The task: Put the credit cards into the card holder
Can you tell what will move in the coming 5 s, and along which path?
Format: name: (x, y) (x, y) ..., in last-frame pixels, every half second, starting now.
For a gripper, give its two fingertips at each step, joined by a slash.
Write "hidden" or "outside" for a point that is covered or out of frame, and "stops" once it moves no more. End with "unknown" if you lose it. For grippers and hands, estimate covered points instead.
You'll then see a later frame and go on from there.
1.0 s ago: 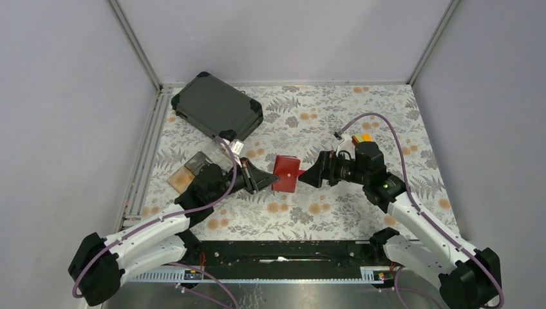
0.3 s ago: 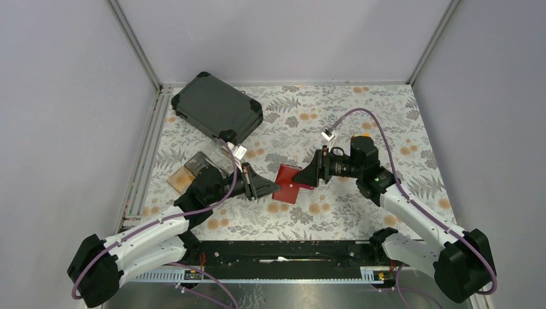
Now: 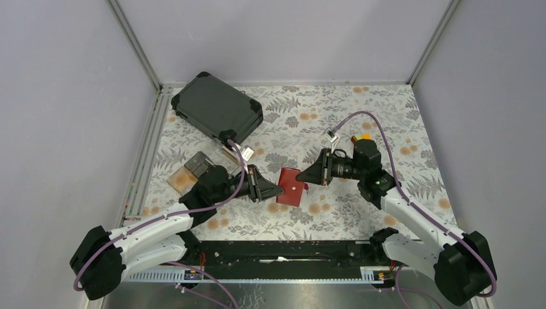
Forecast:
red card holder: (291, 187) (293, 194) (293, 199) (290, 195) (274, 178) (272, 177) (272, 177) (269, 175) stops
robot's left gripper: (283, 189)/(284, 190) (280, 188)/(290, 195) (286, 194)/(292, 201) (287, 196)/(288, 196) (268, 171)/(270, 172) (269, 177)/(271, 178) (270, 177)/(271, 178) (266, 174)/(268, 174) stops
robot's right gripper: (296, 177)/(296, 177) (298, 185)/(298, 185) (297, 189)/(297, 189) (296, 182)/(302, 176) (301, 177)/(306, 174) (294, 174)/(297, 174) (292, 173)/(292, 173) (290, 175)/(290, 175) (277, 178)/(277, 178) (275, 173)/(275, 173) (274, 174)/(274, 174)

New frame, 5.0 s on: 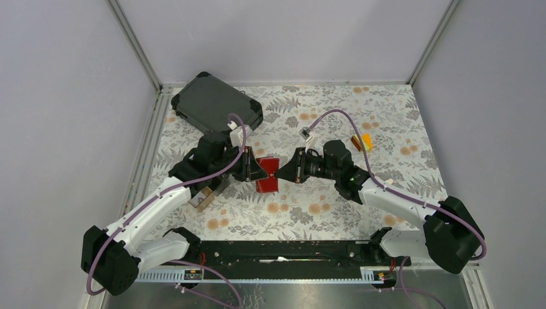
red card holder: (267, 175) (266, 177) (264, 178) (261, 181) (258, 184) (255, 187) (253, 190) (255, 182) (264, 165) (279, 168) (277, 168)
robot's left gripper: (266, 174)/(268, 175) (265, 176)/(267, 177) (263, 178)/(265, 178) (260, 181)/(263, 181) (258, 185)/(260, 185) (255, 187)/(258, 187) (254, 190)/(256, 190) (252, 190)/(255, 190) (262, 165)/(265, 165) (276, 167)/(282, 167) (254, 148)/(276, 148)
robot's right gripper: (274, 174)/(274, 174) (272, 176)/(272, 176) (269, 178)/(269, 178) (265, 181)/(265, 181) (262, 184)/(262, 184) (259, 187)/(259, 187) (256, 190)/(256, 190) (254, 190)/(254, 190) (279, 167)/(292, 164) (311, 160)/(331, 161) (319, 159)/(340, 161)

